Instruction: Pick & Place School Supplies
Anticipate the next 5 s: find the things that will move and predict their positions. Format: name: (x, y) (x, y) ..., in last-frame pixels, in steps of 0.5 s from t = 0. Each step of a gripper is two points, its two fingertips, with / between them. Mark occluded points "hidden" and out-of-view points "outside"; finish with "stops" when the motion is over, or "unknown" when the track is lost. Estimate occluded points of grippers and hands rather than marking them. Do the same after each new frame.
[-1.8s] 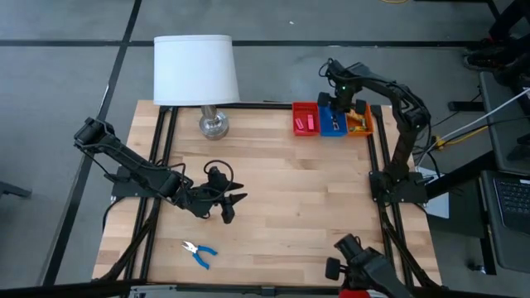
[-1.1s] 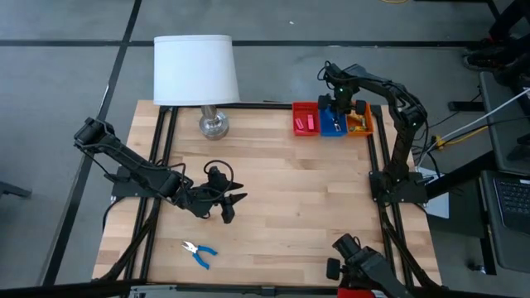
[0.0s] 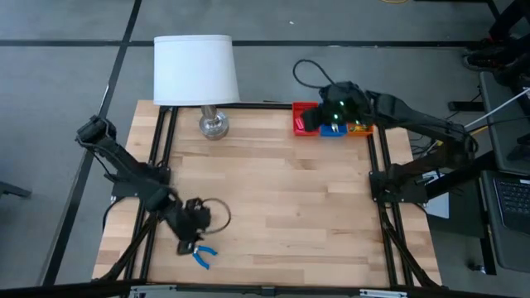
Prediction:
blue-handled pliers: (200, 252) (200, 252) (220, 225) (239, 201) (254, 183) (269, 166) (278, 155) (278, 157) (278, 158) (277, 159) (287, 166)
robot's left gripper: (207, 229)/(206, 238) (210, 245)/(208, 254) (209, 242)/(209, 244) (263, 170)/(263, 171) (278, 141)/(279, 141) (282, 144)/(282, 144) (282, 145)/(282, 146) (282, 148)/(282, 149) (282, 148)/(282, 148) (282, 149)/(282, 150) (277, 186)/(278, 194)
robot's right gripper: (301, 114)/(306, 113) (299, 128)/(304, 126) (298, 134)/(303, 132) (298, 153)/(301, 148) (288, 151)/(291, 145) (283, 162)/(285, 156) (277, 161)/(280, 155) (278, 155)/(282, 150) (274, 159)/(276, 153) (273, 159)/(274, 158) (281, 167)/(281, 165)

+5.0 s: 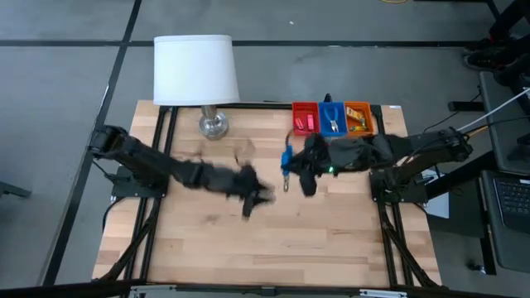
blue-handled pliers: (287, 166) (316, 156) (332, 121) stops
robot's left gripper: (277, 186)/(278, 194) (232, 216)/(235, 223) (221, 216)/(223, 220) (220, 221)/(221, 223) (222, 224)/(222, 225) (222, 224)/(222, 226) (222, 225)/(223, 226) (222, 227)/(222, 228) (224, 223)/(224, 224) (253, 202)/(253, 203) (242, 172)/(242, 174)
robot's right gripper: (281, 167)/(281, 165) (311, 154)/(312, 153) (328, 121)/(330, 121) (323, 119)/(324, 119) (328, 111)/(329, 111) (327, 108)/(328, 108) (329, 107)/(330, 107) (326, 105)/(333, 105) (302, 109)/(308, 107) (306, 159)/(310, 154) (315, 163)/(320, 160)

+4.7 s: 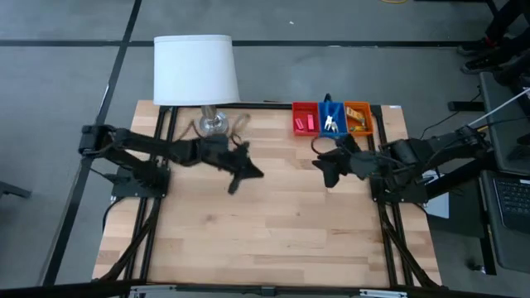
robot's left gripper: (264, 179)/(264, 180) (230, 173)/(230, 174) (215, 176)/(215, 177) (212, 170)/(212, 171) stops
robot's right gripper: (312, 162)/(317, 157) (315, 164)/(320, 160) (320, 163)/(324, 159) (322, 169)/(326, 164) (317, 195)/(321, 191) (304, 174)/(304, 166) (323, 178)/(322, 171) (332, 175)/(331, 168) stops

